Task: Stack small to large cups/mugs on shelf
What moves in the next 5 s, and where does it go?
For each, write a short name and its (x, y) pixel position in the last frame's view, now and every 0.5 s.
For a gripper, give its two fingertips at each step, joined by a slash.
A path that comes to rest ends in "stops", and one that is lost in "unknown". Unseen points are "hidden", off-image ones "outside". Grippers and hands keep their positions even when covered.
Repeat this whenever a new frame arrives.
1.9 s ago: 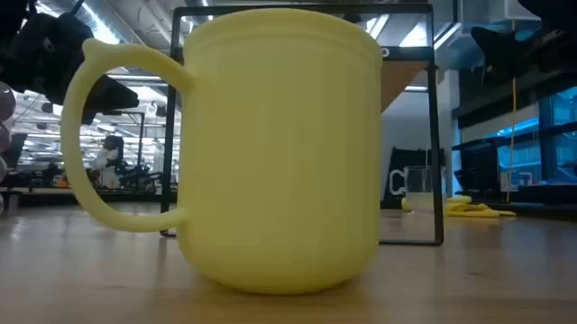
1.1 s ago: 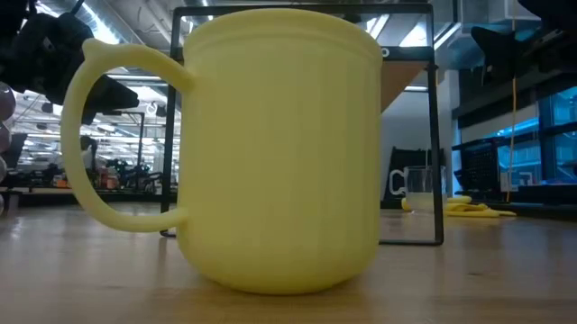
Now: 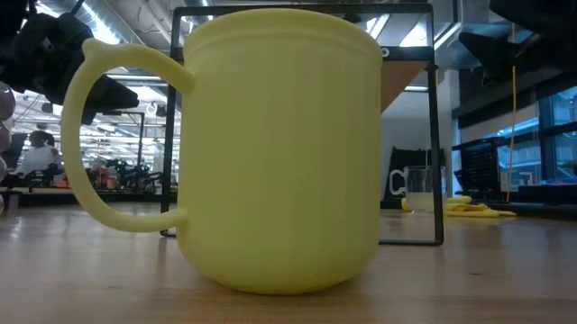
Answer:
robot's right gripper: (479, 0)/(452, 31) outside outside outside outside outside (431, 43)/(453, 50) (426, 98)/(448, 100) (412, 149)/(433, 153) (425, 173)/(447, 177) (428, 176)/(430, 177)

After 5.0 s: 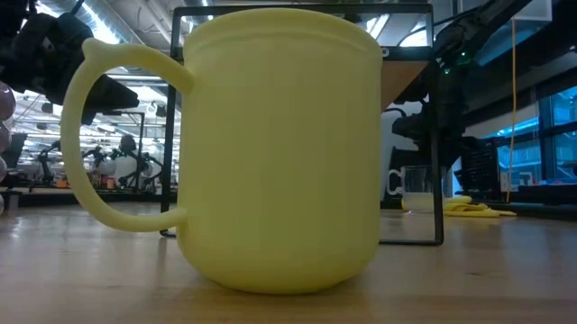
clear glass mug: (419, 188) (412, 129) hidden hidden hidden hidden hidden hidden hidden hidden hidden
robot's right gripper: (428, 176)/(430, 177) (419, 116)/(419, 116) (360, 59)/(361, 60) (333, 95)/(333, 95) (317, 91)/(318, 91) (311, 90)/(314, 92) (312, 105)/(314, 106) (306, 95)/(310, 98) (316, 92)/(322, 95) (311, 71)/(316, 75) outside

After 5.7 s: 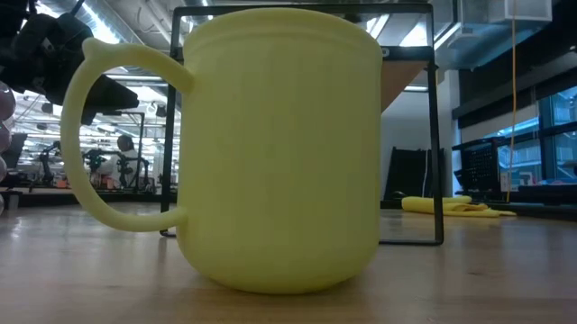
robot's right gripper: outside outside outside outside outside outside outside (324, 52)/(345, 68) outside outside outside

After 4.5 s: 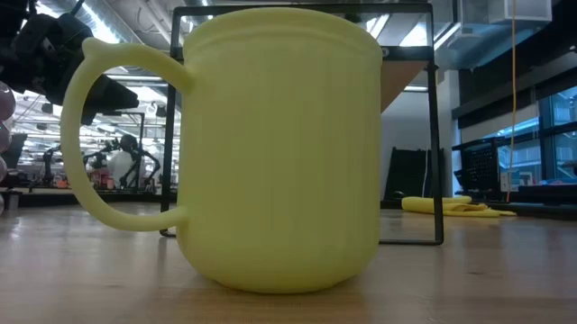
yellow mug: (261, 149) (261, 149) (261, 149) (243, 147) (213, 143) (218, 140) (197, 132) hidden hidden hidden hidden
robot's right gripper: outside outside (324, 3)/(377, 27) (314, 25)/(366, 46) (306, 79)/(365, 101) (314, 90)/(358, 106) (330, 97)/(338, 100) outside outside outside outside

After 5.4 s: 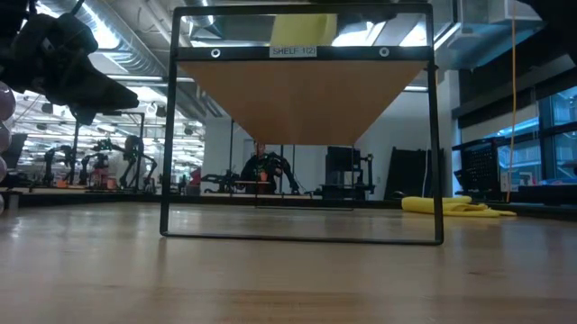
yellow mug: (304, 31) (298, 58) (298, 61) (292, 71) hidden hidden hidden hidden hidden hidden hidden
robot's left gripper: (138, 103)/(136, 99) (138, 103)/(136, 99) (138, 103)/(136, 99) (138, 103)/(136, 99) (138, 103)/(136, 99) (138, 103)/(136, 99) (138, 103)/(136, 99) (145, 49)/(144, 42) outside (225, 21)/(226, 16) (240, 66)/(241, 63)
robot's right gripper: (320, 44)/(321, 45) (315, 60)/(317, 60) (315, 61)/(318, 62) (297, 58)/(305, 62) (310, 51)/(324, 57) outside outside outside outside outside outside

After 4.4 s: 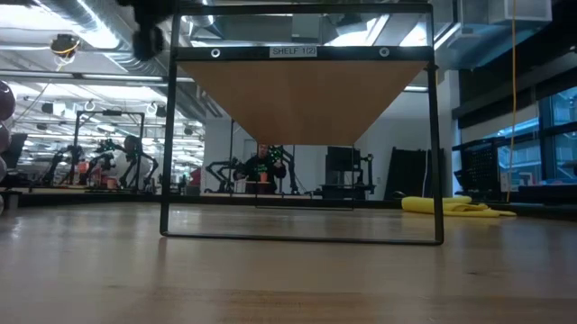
yellow mug: hidden hidden hidden hidden hidden hidden (249, 50) (249, 50) (257, 49) (273, 48) (279, 46)
robot's left gripper: (212, 10)/(212, 4) (242, 54)/(243, 50) (245, 81)/(246, 77) (259, 85)/(260, 82) (267, 85)/(268, 82) (267, 77)/(268, 73) (241, 93)/(242, 90) (206, 83)/(207, 80) (227, 78)/(228, 74) (254, 76)/(255, 71) (253, 74)/(254, 69)
robot's right gripper: outside outside (316, 56)/(316, 56) (295, 53)/(295, 53) (262, 42)/(262, 42) (265, 0)/(265, 1) (274, 9)/(274, 11) (281, 24)/(281, 25) (294, 17)/(295, 18) outside outside

